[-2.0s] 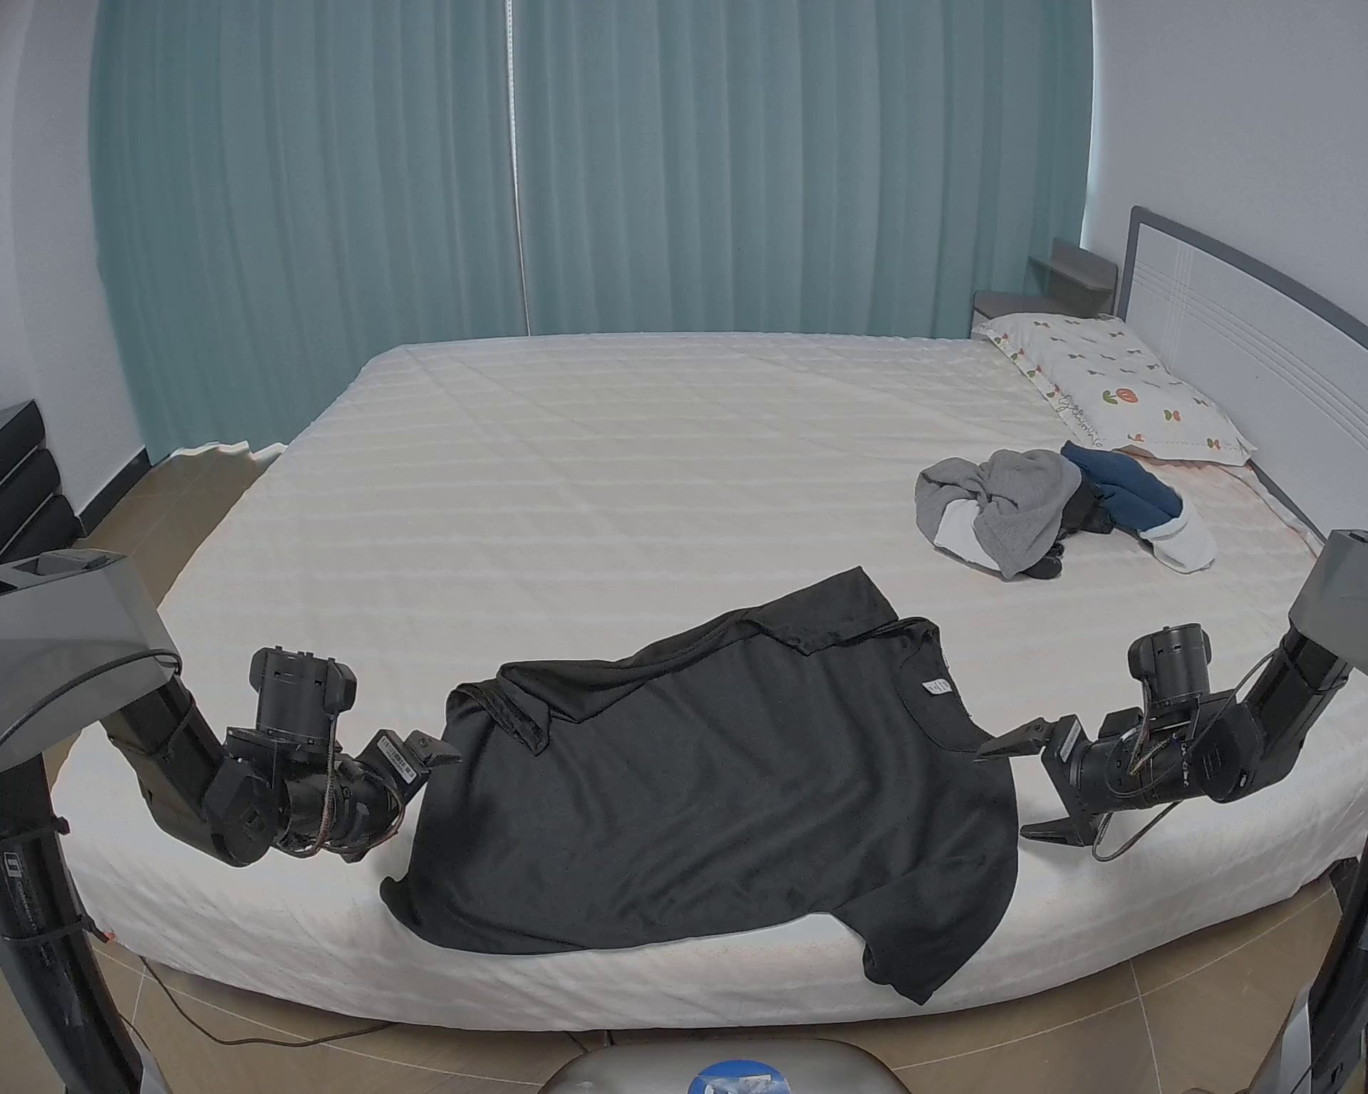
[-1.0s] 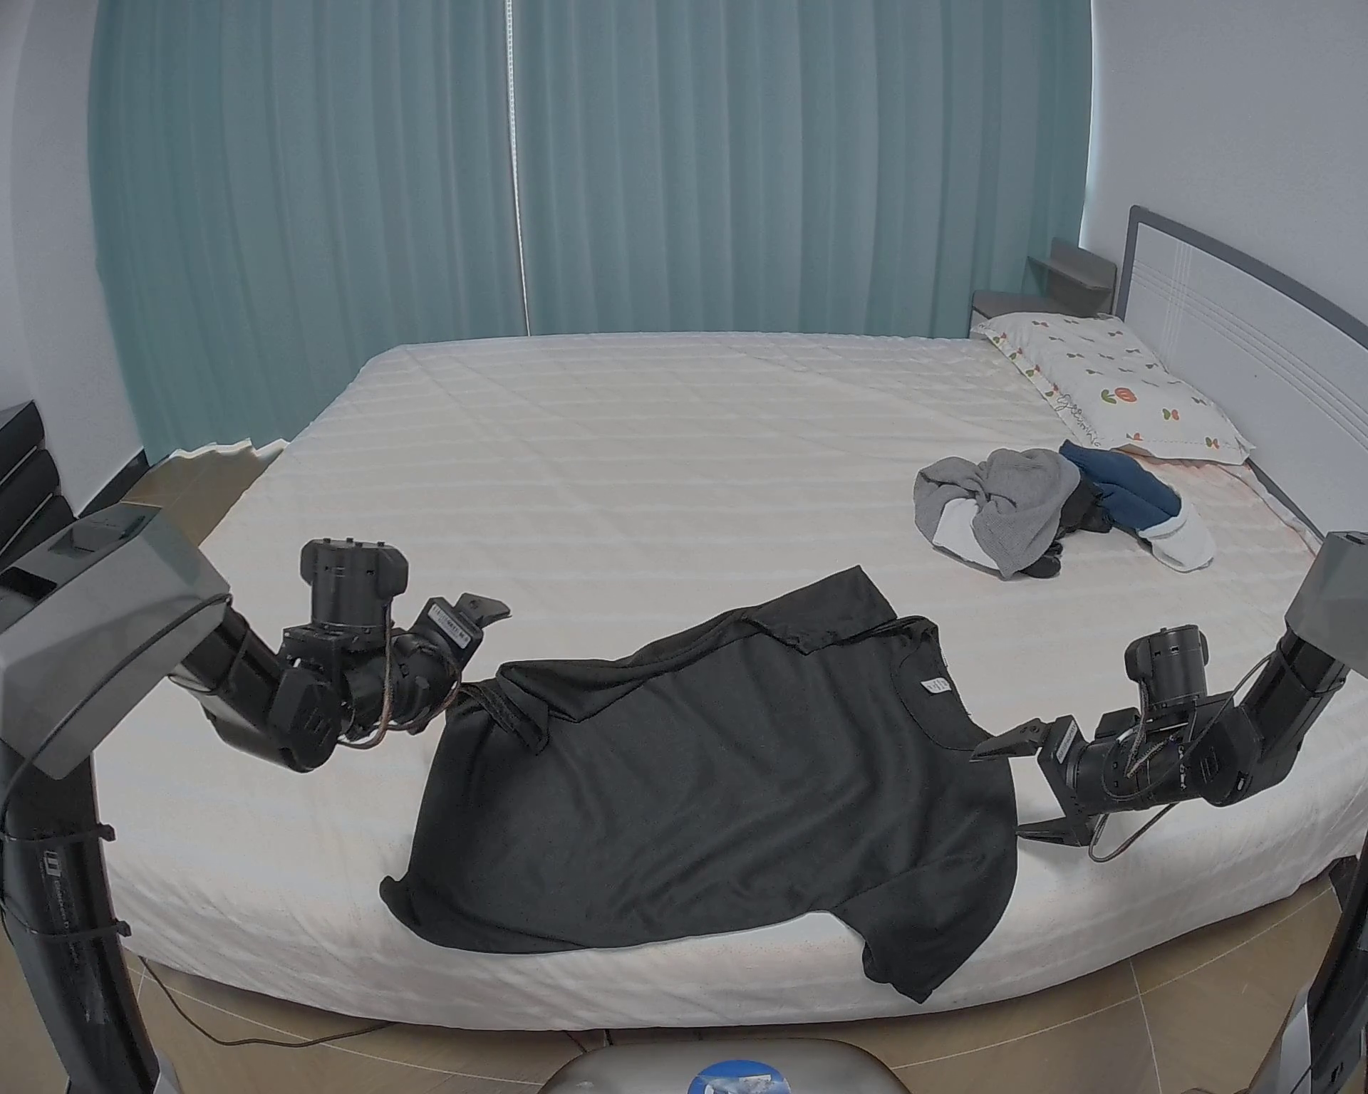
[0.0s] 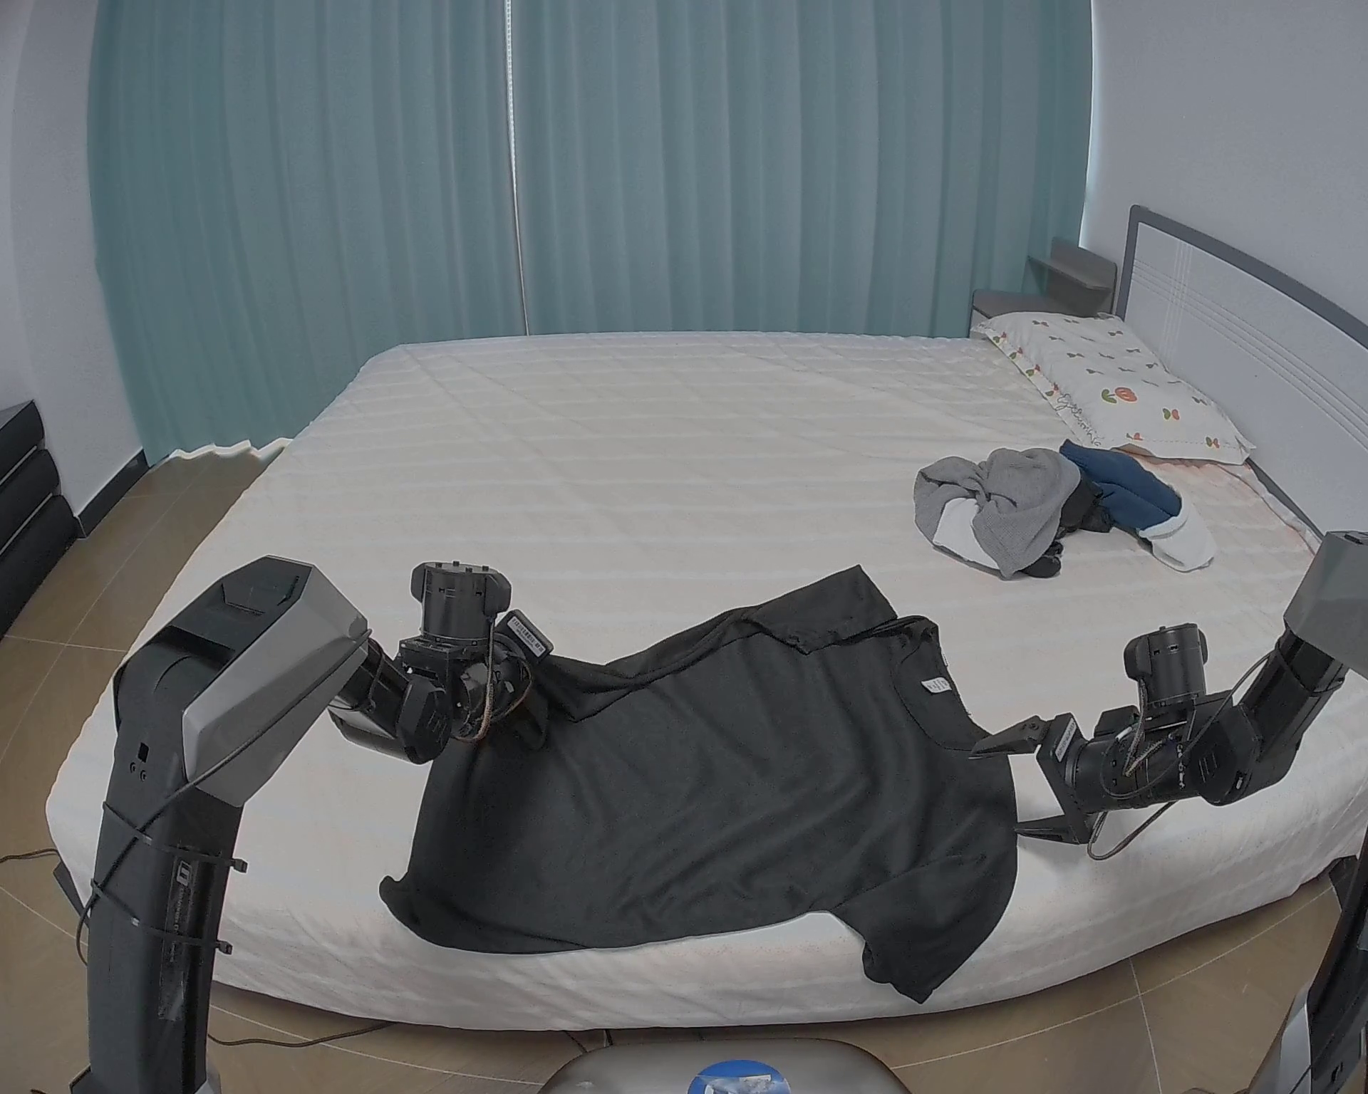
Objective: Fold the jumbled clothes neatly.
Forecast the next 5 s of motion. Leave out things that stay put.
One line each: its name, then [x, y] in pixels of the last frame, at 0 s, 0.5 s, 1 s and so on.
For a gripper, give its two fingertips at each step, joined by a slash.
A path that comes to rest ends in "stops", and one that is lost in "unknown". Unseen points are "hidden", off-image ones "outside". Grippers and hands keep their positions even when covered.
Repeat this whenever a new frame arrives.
robot's left gripper: [512, 667]/[536, 641] [478, 585]/[481, 581] [451, 567]/[454, 562] [431, 617]/[472, 553] [431, 648]/[456, 572] [430, 671]/[454, 589] [432, 673]/[457, 591] [431, 674]/[457, 592] [423, 665]/[451, 582] [398, 708]/[439, 627] [370, 806]/[419, 732]
robot's right gripper: [977, 744]/[1019, 817] [976, 746]/[1019, 819] [976, 750]/[1019, 822] [977, 745]/[1020, 818] [966, 699]/[1006, 777] [855, 591]/[908, 665] [812, 592]/[872, 652] [826, 610]/[885, 666] [871, 615]/[931, 672] [919, 701]/[983, 751] [951, 767]/[1006, 824]

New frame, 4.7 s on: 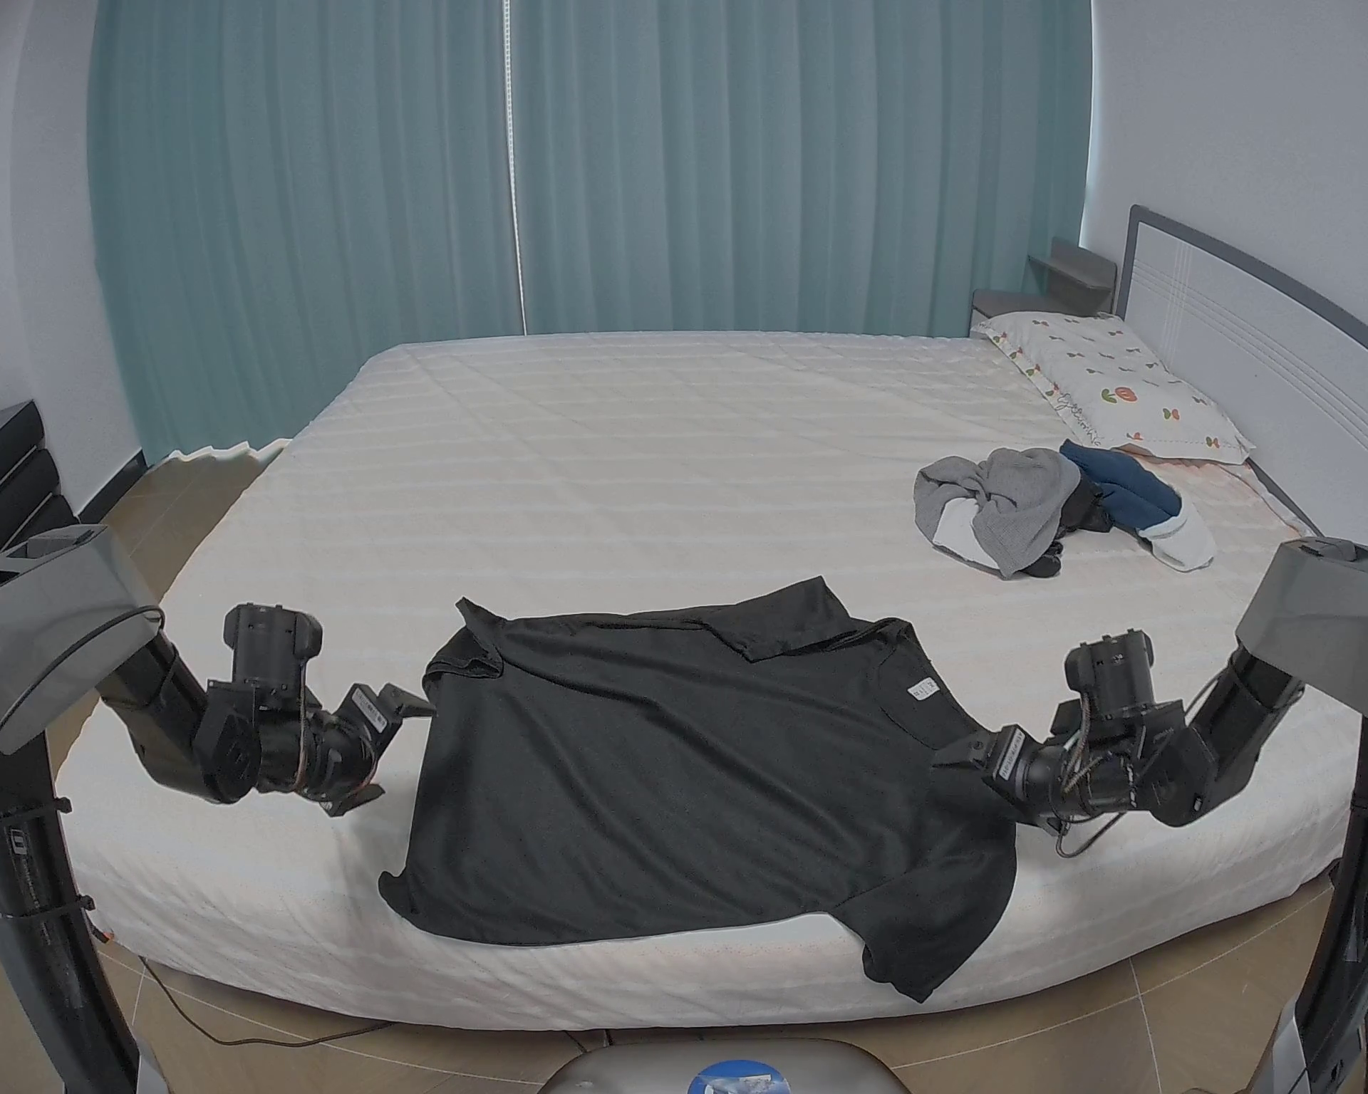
black T-shirt: [714, 776] [720, 776] [735, 776] [743, 775] [743, 773] [742, 771] [731, 773] [725, 768] [724, 756] stops
robot's left gripper: [382, 786]/[432, 713] [360, 806]/[407, 730] [362, 824]/[411, 751] [384, 890]/[453, 839] [403, 903]/[482, 860] [439, 897]/[445, 895] [420, 894]/[425, 892] [409, 879]/[414, 877] stops
robot's right gripper: [940, 750]/[1003, 799] [957, 773]/[1011, 831] [971, 780]/[1024, 835] [991, 790]/[1047, 839] [991, 800]/[1049, 847] [991, 817]/[1051, 857] [974, 802]/[1033, 841] [1004, 768]/[1007, 770] [974, 717]/[977, 719] [962, 700]/[1023, 735] [957, 782]/[1019, 807]

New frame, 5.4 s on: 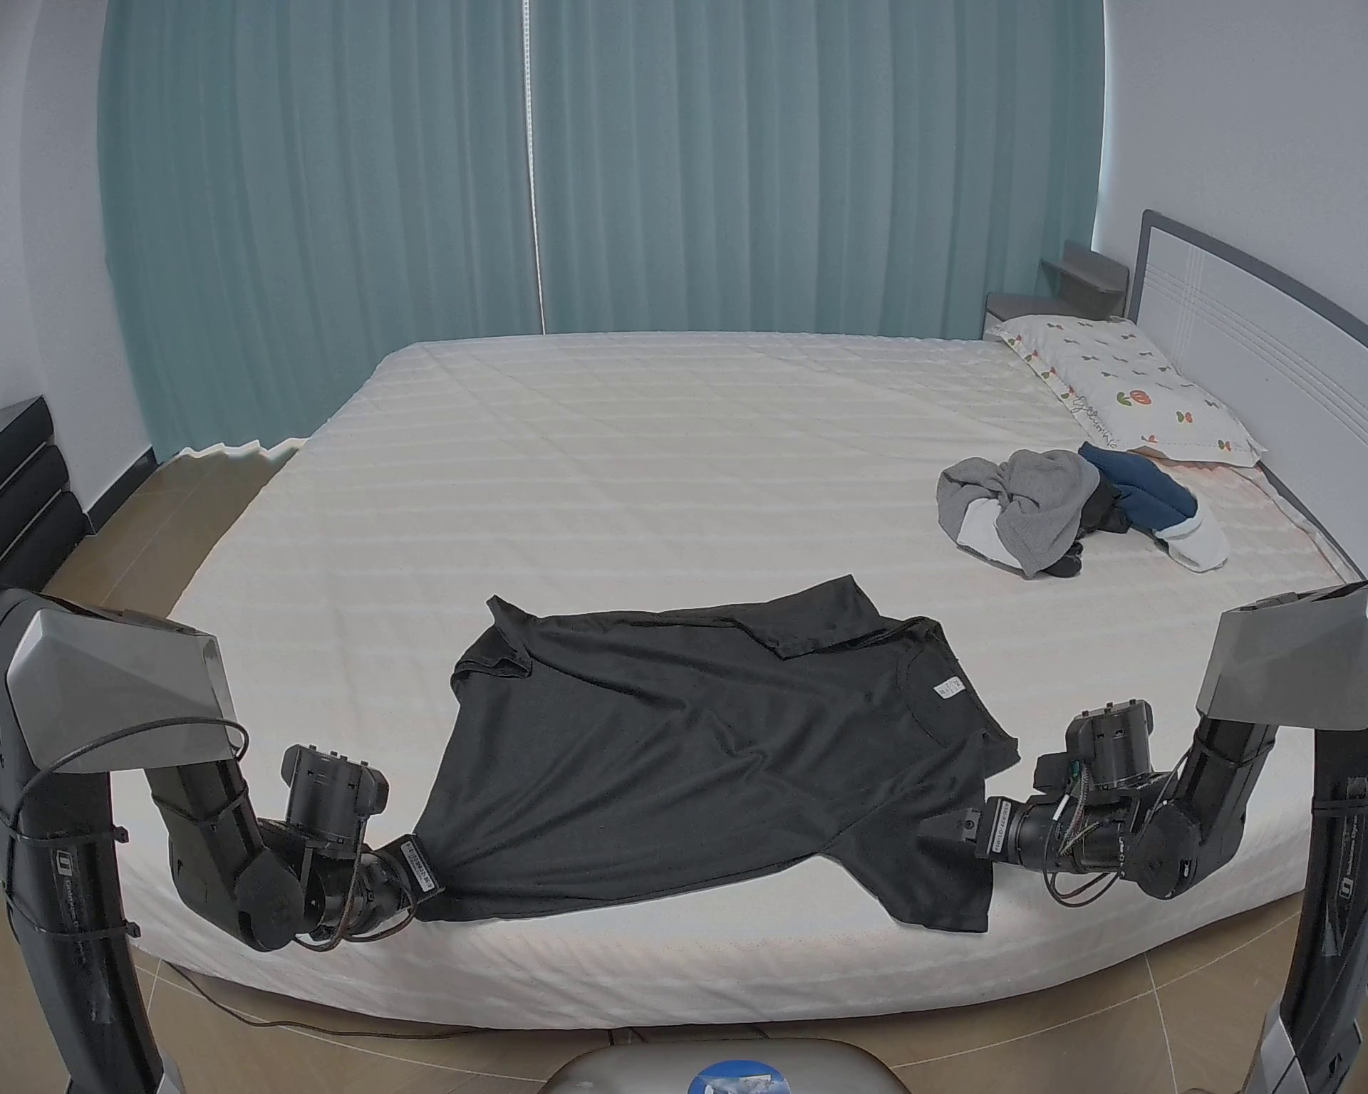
black T-shirt: [725, 756] [727, 761] [729, 776] [720, 780] [716, 782] [724, 784] [738, 788] [747, 803] [748, 825] stops
robot's left gripper: [417, 884]/[422, 881] [416, 885]/[421, 882] [402, 898]/[408, 896] [374, 924]/[429, 909] [348, 877]/[428, 843] [346, 845]/[417, 798] [355, 837]/[423, 784] [390, 794]/[458, 738] [424, 708]/[489, 650] [478, 692]/[543, 641] [485, 705]/[552, 665]
robot's right gripper: [926, 816]/[988, 835] [984, 844]/[988, 845] [1017, 886]/[1021, 887] [986, 884]/[1041, 894] [961, 803]/[1014, 853] [959, 766]/[999, 830] [961, 757]/[998, 825] [961, 753]/[997, 820] [956, 761]/[993, 828] [952, 770]/[989, 835] [949, 774]/[987, 839]

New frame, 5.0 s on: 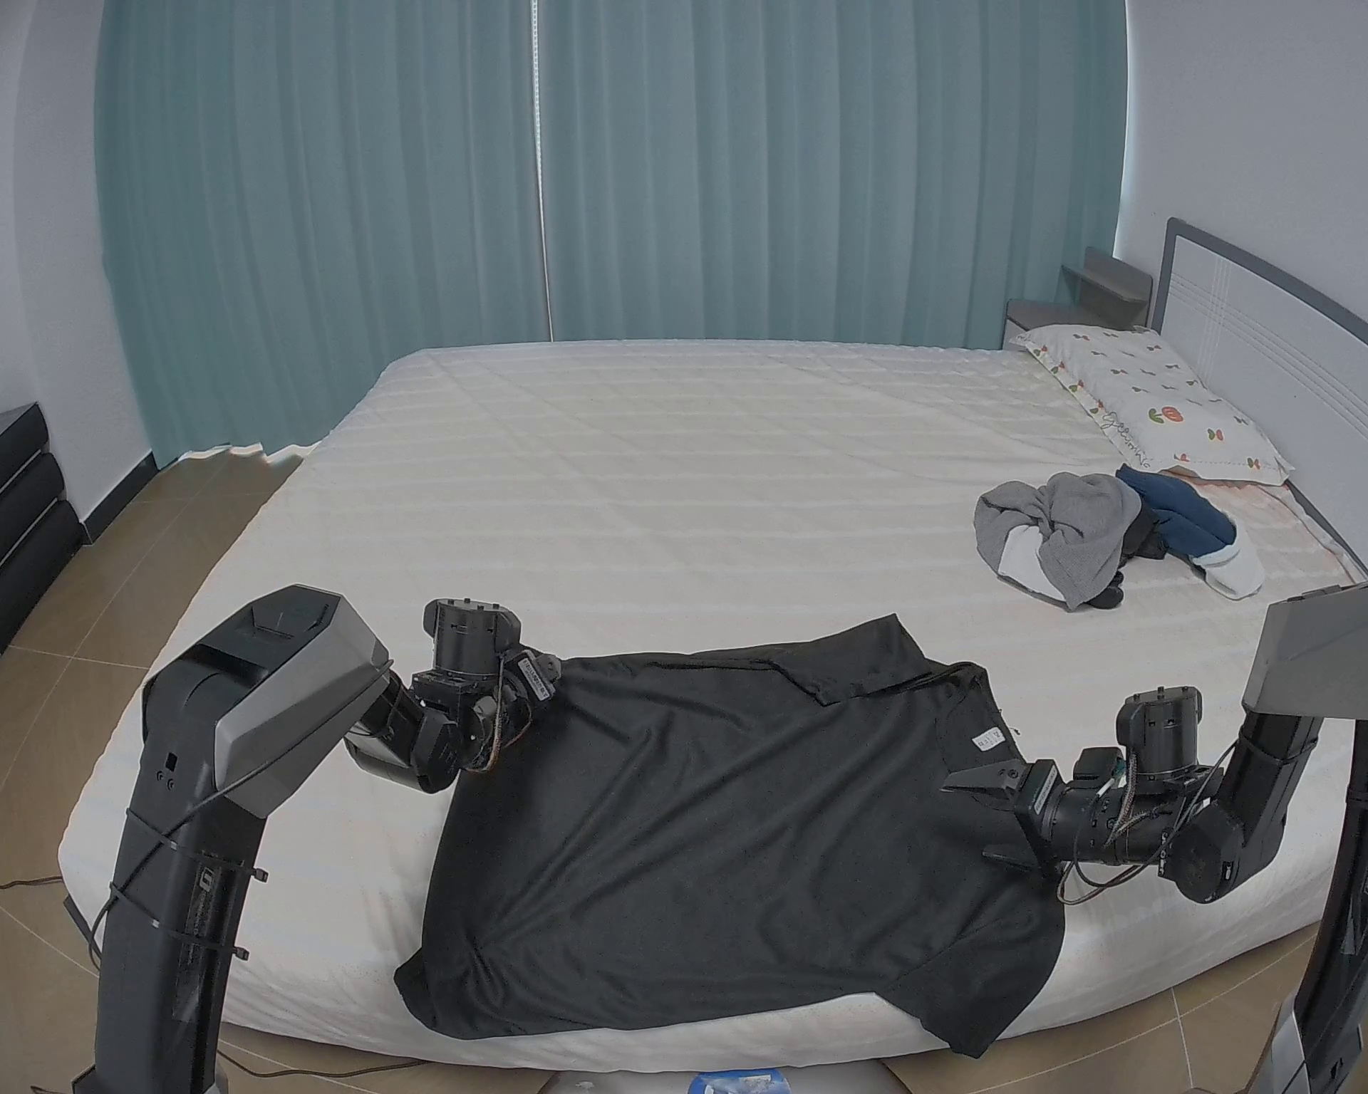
robot's left gripper: [485, 705]/[552, 665] [490, 660]/[493, 658] [454, 639]/[458, 637] [418, 648]/[475, 598] [411, 633]/[447, 566] [493, 668]/[535, 599] [499, 680]/[548, 617] [445, 643]/[487, 578] [417, 639]/[451, 571] [418, 663]/[442, 584] [435, 670]/[457, 590]
robot's right gripper: [949, 774]/[987, 839] [949, 775]/[987, 840] [949, 777]/[987, 842] [949, 777]/[987, 842] [948, 778]/[987, 842] [946, 780]/[985, 844] [945, 781]/[984, 845] [944, 781]/[984, 845] [944, 777]/[983, 841] [919, 717]/[967, 781] [848, 641]/[915, 698]

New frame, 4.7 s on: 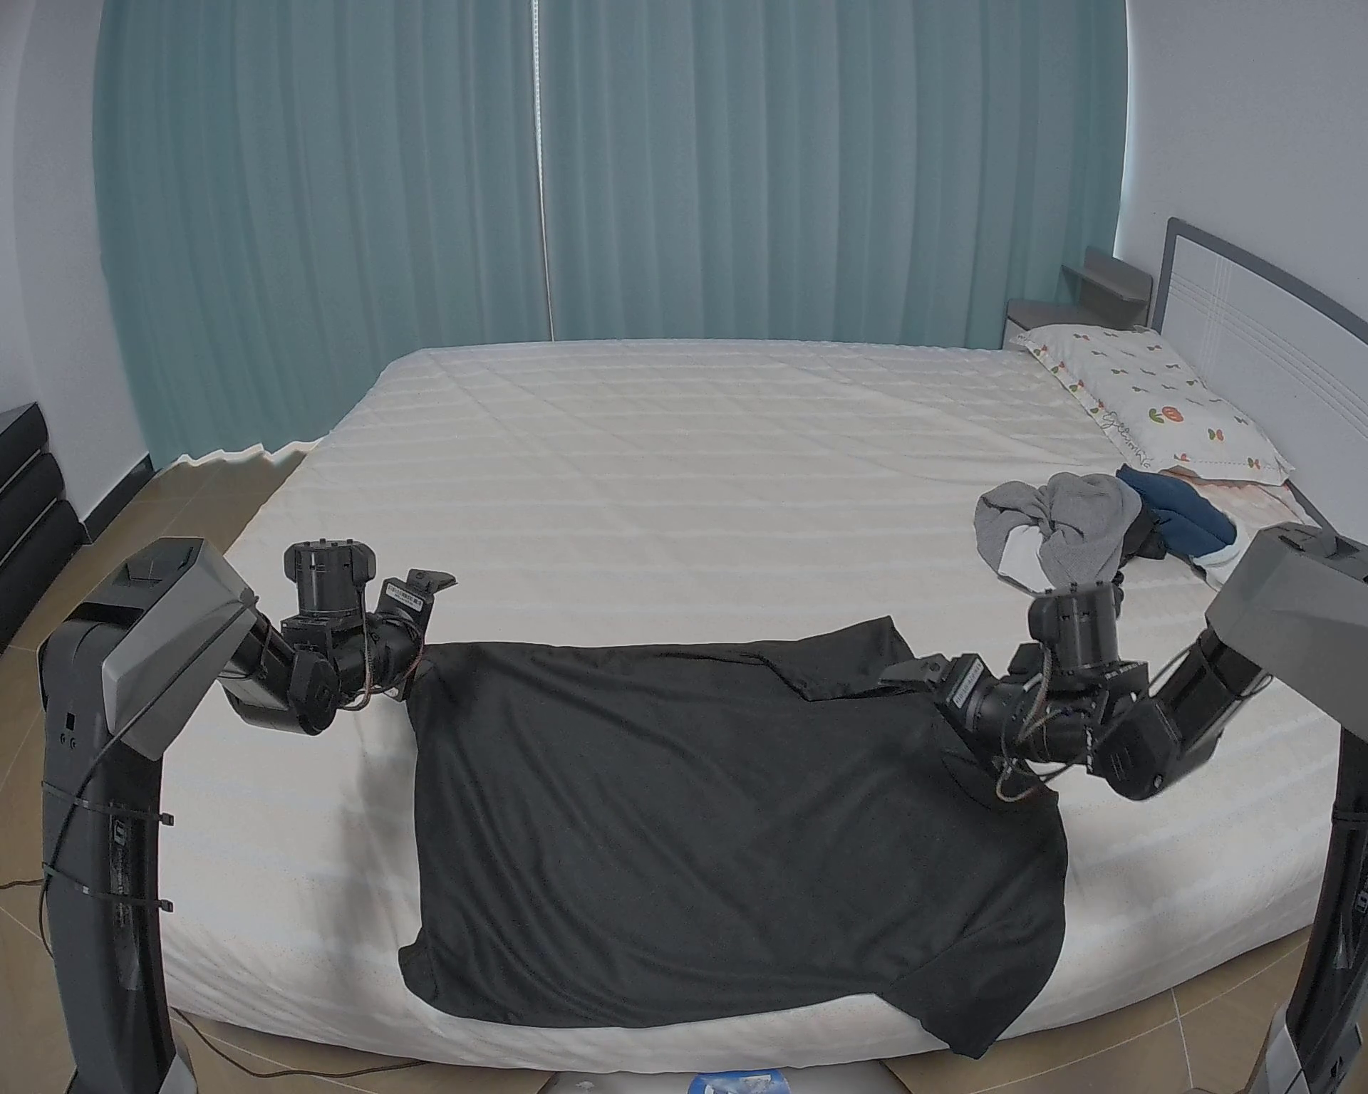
robot's left gripper: [427, 664]/[450, 584] [438, 673]/[461, 592] [439, 674]/[462, 594] [439, 673]/[462, 593] [439, 673]/[462, 593] [439, 673]/[463, 593] [440, 674]/[463, 594] [439, 674]/[463, 594] [439, 673]/[463, 592] [438, 655]/[461, 575] [415, 639]/[444, 563]
robot's right gripper: [889, 669]/[942, 735] [839, 644]/[911, 693] [823, 632]/[893, 677] [854, 631]/[858, 634] [874, 570]/[878, 572] [877, 562]/[938, 601] [906, 595]/[970, 632] [903, 616]/[970, 643] [921, 643]/[947, 652] [951, 620]/[956, 622] [958, 623]/[963, 626]

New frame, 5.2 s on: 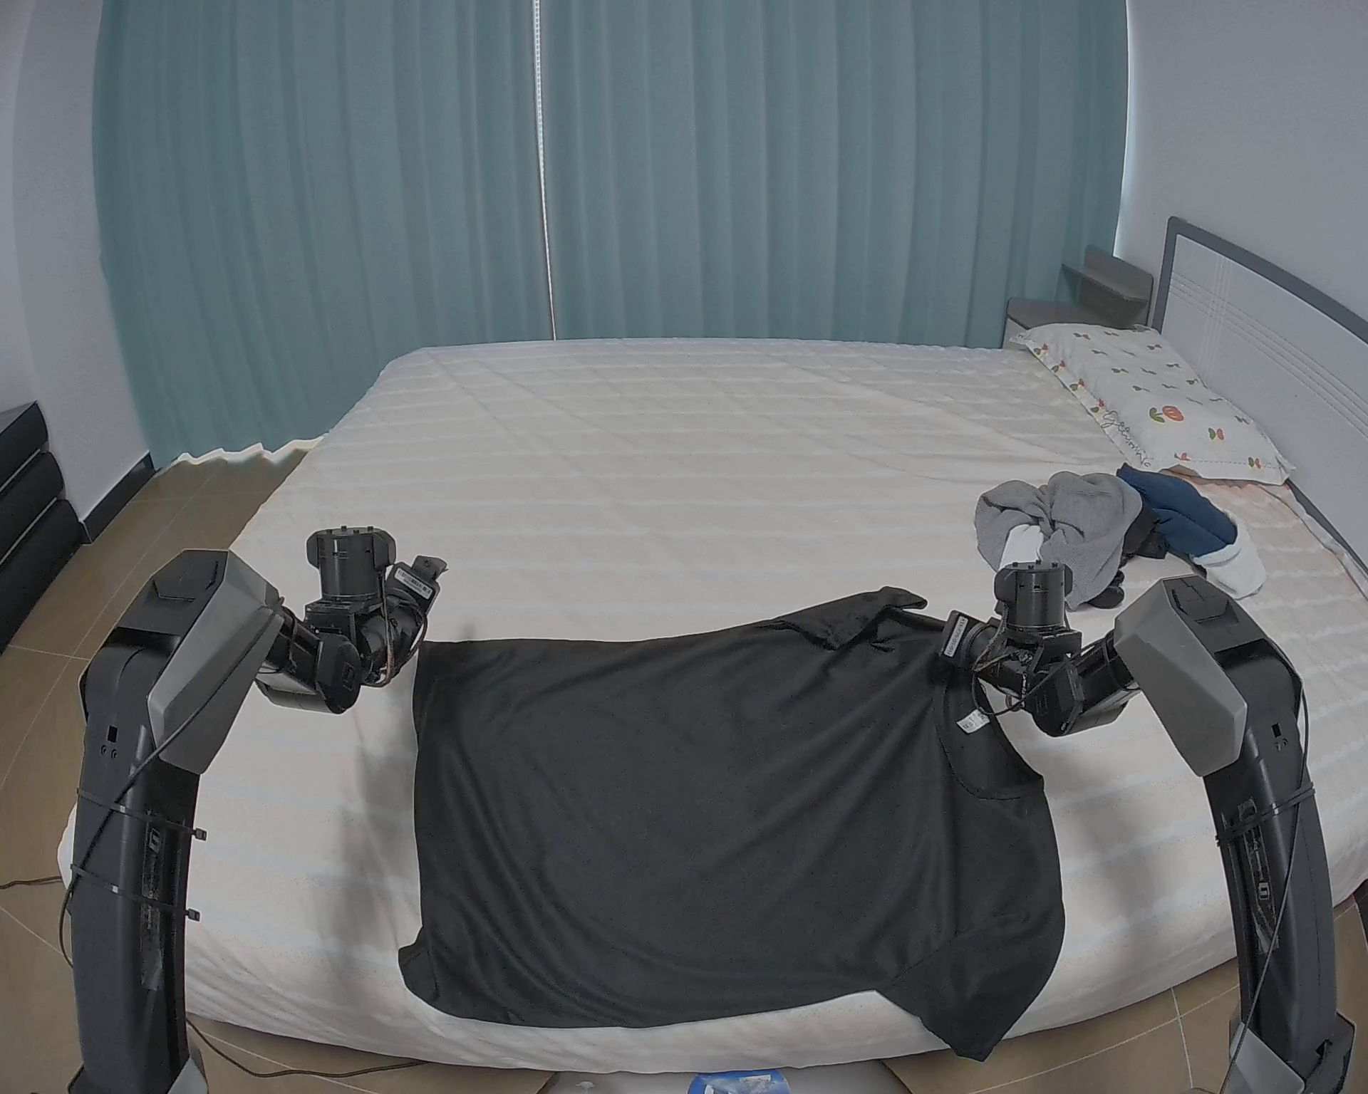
black T-shirt: [733, 814] [733, 814] [733, 813] [734, 803] [735, 791] [736, 785] [737, 791] [737, 791] [737, 791] [737, 752] [737, 722]
robot's left gripper: [406, 640]/[442, 570] [415, 662]/[458, 599] [433, 636]/[435, 632] [418, 600]/[421, 596] [414, 581]/[416, 578] [421, 592]/[423, 589] [403, 630]/[442, 574] [382, 669]/[428, 603] [373, 774]/[423, 706] [387, 859]/[445, 795] [406, 869]/[470, 809]
robot's right gripper: [958, 625]/[962, 627] [957, 626]/[962, 628] [955, 625]/[960, 628] [968, 607]/[973, 609] [973, 587]/[977, 590] [974, 591]/[978, 594] [946, 590]/[1003, 630] [975, 618]/[1033, 664] [1006, 729]/[1059, 782] [1018, 788]/[1063, 844] [1015, 794]/[1060, 849]

